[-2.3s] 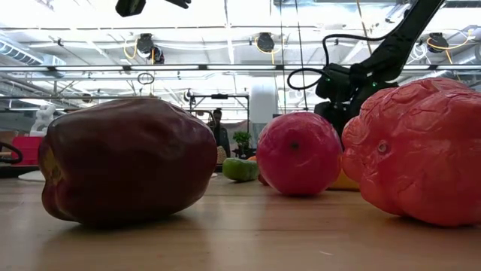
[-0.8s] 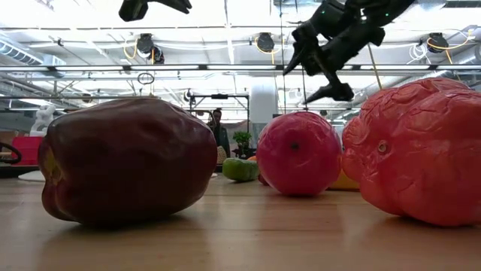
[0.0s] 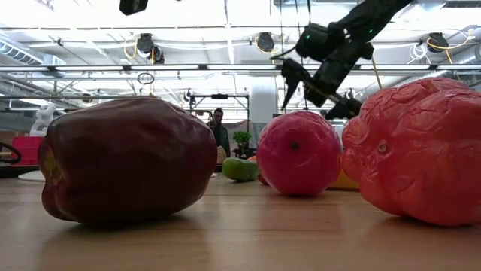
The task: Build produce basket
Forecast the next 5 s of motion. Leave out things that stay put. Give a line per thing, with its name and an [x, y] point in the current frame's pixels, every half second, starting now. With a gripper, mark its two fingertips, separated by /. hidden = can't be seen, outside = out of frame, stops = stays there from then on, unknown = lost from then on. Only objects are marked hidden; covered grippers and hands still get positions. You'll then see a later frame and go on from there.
robot's left gripper: [182, 0]/outside [180, 13]/[181, 10] [178, 20]/[180, 17] [176, 24]/[177, 21] [174, 27]/[175, 25] [174, 28]/[176, 26] [175, 30]/[176, 28] [174, 30]/[176, 28] [174, 29]/[176, 27] [169, 35]/[171, 33] [168, 36]/[170, 34]
robot's right gripper: [284, 107]/[313, 127] [297, 117]/[331, 134] [298, 123]/[332, 138] [297, 129]/[331, 145] [300, 143]/[335, 159] [313, 158]/[350, 172] [300, 144]/[326, 167] [331, 124]/[325, 147] [363, 145]/[353, 156] [345, 154]/[337, 156] [356, 168]/[350, 169]

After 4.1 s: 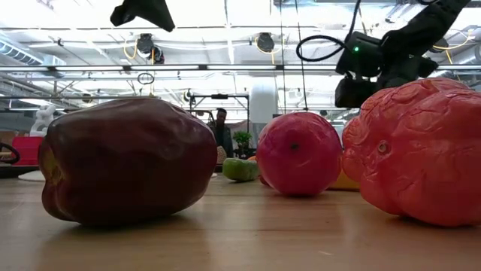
robot's left gripper: [172, 31]/[174, 29] [169, 35]/[171, 33] [168, 36]/[170, 34] stops
robot's right gripper: [367, 151]/[356, 160] [345, 157]/[338, 158] [357, 169]/[351, 170] [355, 182]/[348, 183] [348, 184]/[343, 184] [347, 171]/[344, 170] [340, 173]/[338, 171] [339, 182]/[338, 182] [334, 168]/[334, 168] [330, 151]/[330, 151] [325, 126]/[325, 126]

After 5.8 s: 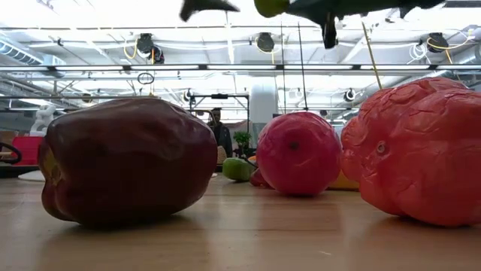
robot's left gripper: [241, 10]/outside outside outside outside outside outside outside outside outside outside outside
robot's right gripper: [287, 10]/[287, 10] outside outside outside outside outside outside outside stops

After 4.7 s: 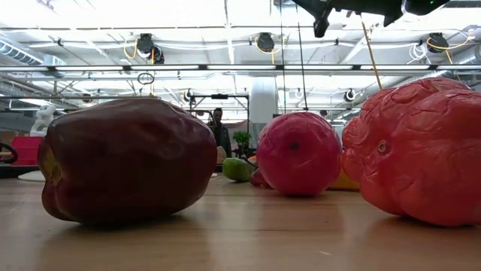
robot's left gripper: outside outside outside outside [157, 68]/[162, 64] [137, 104]/[142, 102] [127, 116]/[133, 115] [110, 109]/[124, 107] [129, 59]/[136, 53] [136, 3]/outside outside
robot's right gripper: outside outside outside/[289, 4] outside/[288, 10] outside/[289, 15] outside/[292, 17] outside/[295, 21] [298, 5]/[295, 27] [289, 1]/[290, 25] outside/[308, 1] outside

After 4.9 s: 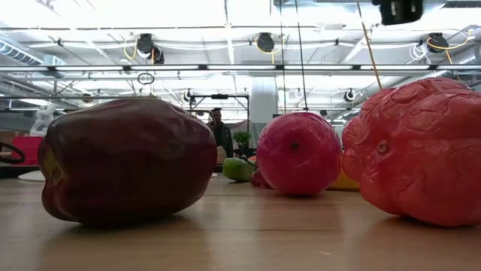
robot's left gripper: outside outside outside outside [301, 76]/[321, 44] [283, 123]/[303, 100] [277, 82]/[292, 55] [281, 85]/[297, 58] [275, 64]/[295, 26] [273, 62]/[293, 23] [274, 66]/[294, 29]
robot's right gripper: outside outside/[398, 15] [385, 9]/[375, 38] [376, 28]/[363, 56] [367, 52]/[353, 77] [365, 83]/[351, 108] [341, 93]/[328, 117] [326, 107]/[313, 124] [321, 102]/[305, 115] [313, 101]/[296, 113] [318, 117]/[297, 129]

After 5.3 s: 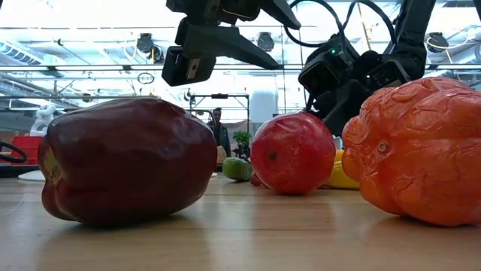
red pomegranate: [293, 154] [293, 154] [294, 153] [293, 153] [293, 153] [292, 153] [283, 111] [283, 44] hidden hidden hidden
robot's left gripper: [274, 67]/[294, 29] [274, 69]/[294, 32] [276, 72]/[295, 38] [278, 72]/[298, 38] [279, 71]/[298, 37] [279, 71]/[298, 38] [277, 51]/[296, 15] [228, 21]/outside [222, 11]/outside outside outside
robot's right gripper: [322, 124]/[300, 137] [315, 129]/[300, 137] [318, 130]/[302, 137] [317, 133]/[305, 139] [316, 134]/[306, 139] [318, 140]/[313, 142] [314, 118]/[314, 118] [310, 28]/[310, 29] outside outside outside

